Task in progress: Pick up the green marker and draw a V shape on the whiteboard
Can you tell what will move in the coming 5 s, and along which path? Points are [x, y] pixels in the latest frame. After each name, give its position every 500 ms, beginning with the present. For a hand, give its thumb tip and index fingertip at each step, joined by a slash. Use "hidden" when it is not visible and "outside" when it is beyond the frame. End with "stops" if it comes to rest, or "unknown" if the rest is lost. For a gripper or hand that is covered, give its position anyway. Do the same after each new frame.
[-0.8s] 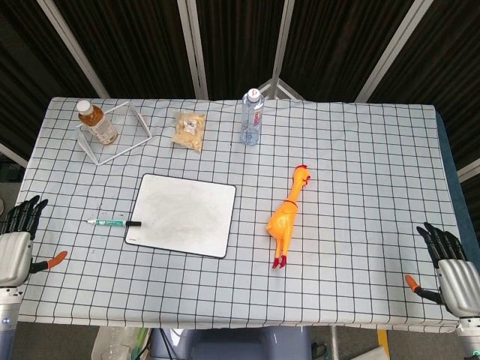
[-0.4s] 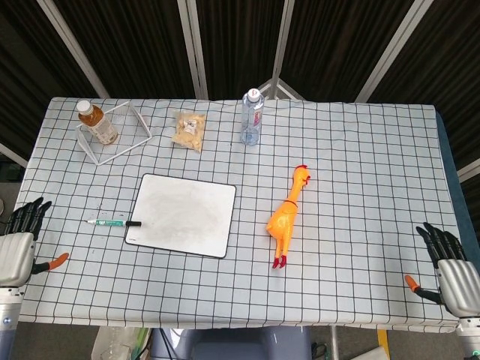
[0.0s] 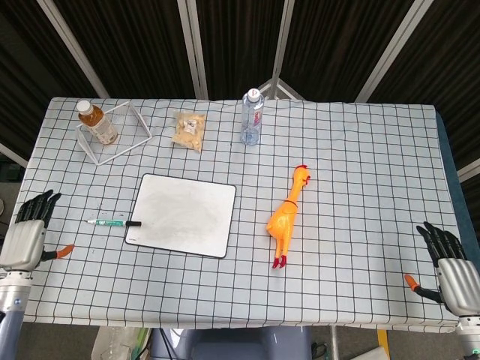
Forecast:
green marker: [114, 223] [114, 223] [114, 223] [114, 223] [115, 223] [131, 212] [161, 202] [194, 204] [205, 208] [207, 211] [200, 206]
left robot hand: [73, 245]/[61, 193] [90, 233]/[86, 211] [102, 227]/[102, 215] [112, 227]/[113, 216] [118, 227]/[118, 219] [134, 216]/[133, 208] [162, 207]/[162, 198] [195, 208]/[195, 199] [206, 211]/[206, 204] [208, 214]/[207, 206] [200, 210]/[201, 202]

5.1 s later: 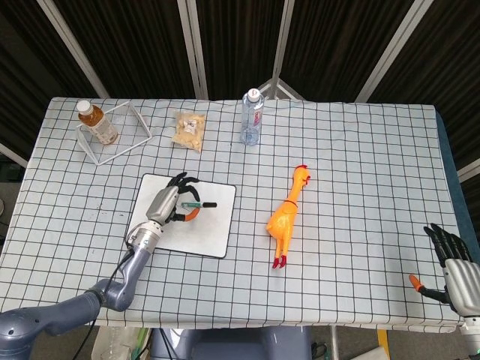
green marker: [198, 205] [193, 192] [200, 192] [216, 205] [212, 208] [198, 212] [172, 215] [147, 204] [121, 209] [113, 219] [120, 227]
left robot hand: [198, 209]/[199, 201] [194, 196]/[194, 188] [202, 197]/[200, 189] [218, 210]/[216, 201] [213, 211]/[212, 204] [200, 215]/[199, 208] [174, 219]/[173, 211] [149, 209]/[147, 200] [124, 213]/[123, 205] [112, 222]/[113, 214] [115, 229]/[114, 220]

